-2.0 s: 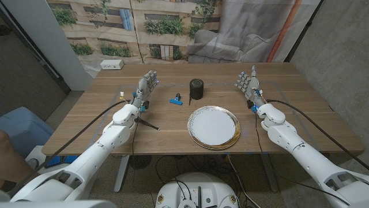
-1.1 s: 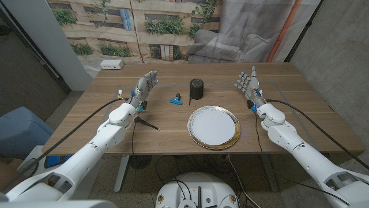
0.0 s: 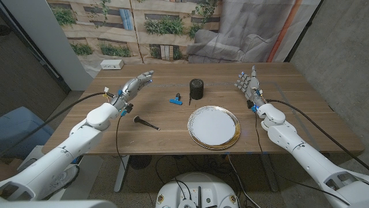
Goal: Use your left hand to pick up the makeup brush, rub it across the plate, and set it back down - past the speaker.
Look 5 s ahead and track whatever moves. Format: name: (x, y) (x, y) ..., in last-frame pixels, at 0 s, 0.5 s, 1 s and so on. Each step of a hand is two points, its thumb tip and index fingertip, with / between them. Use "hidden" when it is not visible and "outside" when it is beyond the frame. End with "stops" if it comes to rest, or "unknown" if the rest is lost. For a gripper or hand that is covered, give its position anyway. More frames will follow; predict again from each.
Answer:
left robot hand: (152, 76)/(153, 72) (149, 83)/(151, 75) (146, 92)/(148, 81) (146, 103)/(150, 88) (148, 113)/(154, 99) (149, 120)/(156, 104) (149, 125)/(157, 109) (147, 130)/(156, 113) (146, 132)/(157, 115) (148, 131)/(157, 116) (149, 131)/(157, 119)

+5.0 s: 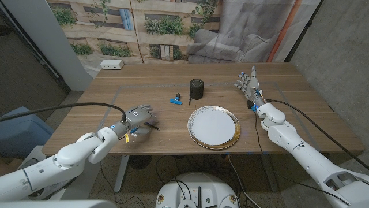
black makeup brush: (146, 123) (146, 123) (146, 124) (146, 124) (145, 125) (145, 124) (146, 123) (147, 119) (148, 114) (151, 110) (159, 106)
left robot hand: (149, 131)/(157, 119) (150, 129)/(156, 122) (150, 128)/(155, 124) (150, 128)/(155, 124) (151, 128)/(154, 125) (152, 127)/(153, 124) (152, 127)/(154, 124) (153, 124)/(156, 121) (153, 120)/(158, 117) (157, 116)/(161, 112) (165, 110)/(168, 106)

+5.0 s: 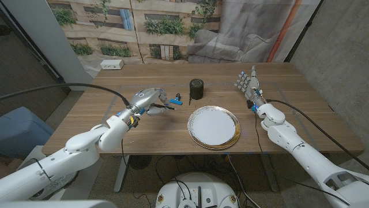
black makeup brush: (159, 106) (168, 105) (176, 104) (183, 104) (190, 106) (198, 108) (203, 112) (208, 116) (214, 120) (216, 123) (216, 125)
left robot hand: (165, 110)/(168, 106) (173, 107)/(176, 104) (182, 104)/(183, 101) (189, 103)/(190, 100) (195, 104)/(196, 100) (201, 105)/(203, 101) (206, 107)/(208, 103) (210, 111)/(212, 107) (216, 115)/(218, 112) (219, 118)/(220, 115) (219, 120)/(219, 117)

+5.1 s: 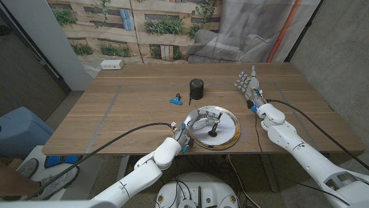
black makeup brush: (216, 125) (214, 126) (213, 125) (212, 123) (210, 121) (209, 119) (208, 117) (206, 116) (205, 114) (205, 114) (207, 117)
left robot hand: (219, 121)/(219, 117) (217, 121)/(217, 117) (216, 120)/(216, 116) (214, 118)/(214, 114) (212, 116)/(213, 112) (211, 114)/(212, 110) (211, 112)/(211, 108) (209, 110)/(209, 107) (207, 109)/(208, 106) (207, 109)/(208, 106) (210, 114)/(212, 110)

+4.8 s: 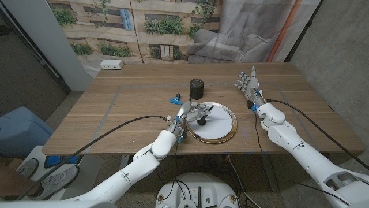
black makeup brush: (206, 116) (208, 119) (209, 121) (208, 120) (206, 118) (205, 115) (204, 114) (203, 112) (203, 109) (202, 107) (200, 104)
left robot hand: (209, 112)/(210, 109) (211, 115)/(213, 112) (213, 118)/(215, 115) (212, 117)/(213, 113) (210, 114)/(211, 111) (209, 111)/(210, 108) (208, 110)/(209, 106) (207, 108)/(209, 104) (208, 105)/(209, 102) (206, 103)/(207, 100) (205, 101)/(206, 97)

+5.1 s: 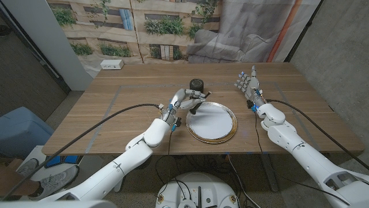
black makeup brush: (199, 103) (194, 101) (187, 99) (178, 97) (171, 97) (165, 99) (159, 101) (153, 105) (148, 106) (143, 106) (140, 107)
left robot hand: (204, 100)/(205, 96) (198, 98)/(199, 95) (191, 96)/(193, 93) (183, 95)/(184, 92) (176, 95)/(178, 92) (170, 97)/(172, 94) (164, 99)/(166, 96) (160, 105)/(161, 102) (154, 107)/(157, 105) (149, 108)/(152, 106) (146, 111)/(149, 109)

